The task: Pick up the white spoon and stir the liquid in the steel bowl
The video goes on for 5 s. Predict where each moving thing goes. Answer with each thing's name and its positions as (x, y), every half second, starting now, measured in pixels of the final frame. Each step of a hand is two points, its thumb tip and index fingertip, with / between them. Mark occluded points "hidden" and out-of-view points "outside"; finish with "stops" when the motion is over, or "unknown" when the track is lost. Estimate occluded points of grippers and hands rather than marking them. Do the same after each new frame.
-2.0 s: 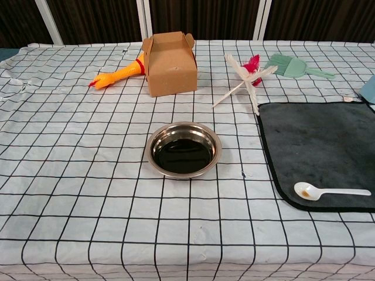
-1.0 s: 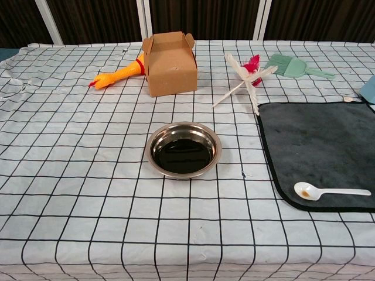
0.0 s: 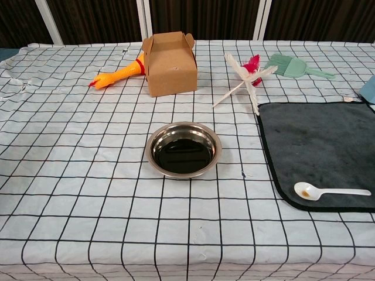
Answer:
white plastic spoon: (328, 191) (328, 191) (328, 191) (328, 191) (328, 191) (328, 191) (328, 191) (326, 190) (323, 181) (336, 148) (329, 81)
right robot hand: outside (369, 182)/(360, 161) (368, 189)/(362, 170) (364, 194)/(360, 178) (357, 196)/(356, 183) (355, 197)/(354, 186) (354, 196)/(354, 187) (353, 197)/(353, 188) (350, 190)/(351, 182) (366, 154)/(367, 145) (360, 73)/(359, 63)

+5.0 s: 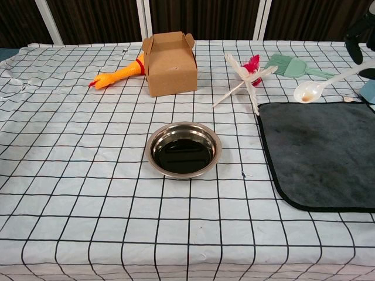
white plastic spoon: (329, 81) (285, 55) (229, 85) (213, 121) (201, 137) (189, 149) (192, 142) (200, 135) (208, 139) (209, 147) (200, 153)
right robot hand: (360, 73)/(359, 63) (313, 40)/(310, 29) (255, 66)/(250, 57) (238, 101)/(233, 93) (225, 118)/(220, 111) (212, 131)/(207, 124) (215, 127)/(210, 120) (223, 119)/(219, 113) (231, 121)/(227, 115) (234, 129)/(229, 123) (226, 136)/(221, 129)

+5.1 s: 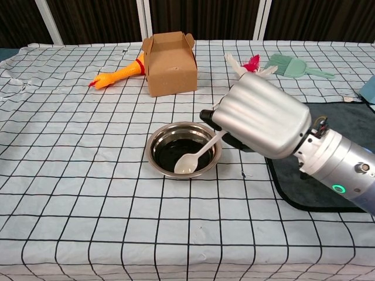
white plastic spoon: (197, 155) (185, 153) (181, 150) (187, 142) (195, 140) (201, 144) (202, 153) (186, 153) (179, 151) (182, 144) (194, 143)
right robot hand: (224, 137)/(219, 130) (210, 136)/(205, 129) (205, 133)/(200, 127) (210, 126)/(205, 121) (217, 124)/(212, 118) (224, 126)/(219, 121) (224, 133)/(220, 128) (210, 134)/(205, 129) (202, 133)/(197, 127) (205, 127)/(200, 122) (216, 127)/(211, 121)

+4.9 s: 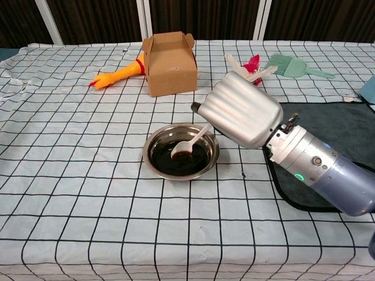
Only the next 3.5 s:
white plastic spoon: (191, 143) (204, 143) (202, 146) (194, 144) (189, 155) (186, 155) stops
right robot hand: (213, 126)/(209, 121) (227, 127)/(222, 121) (227, 128)/(222, 122) (218, 125)/(213, 118) (211, 132)/(201, 121) (228, 121)/(202, 87) (281, 85)/(294, 70) outside

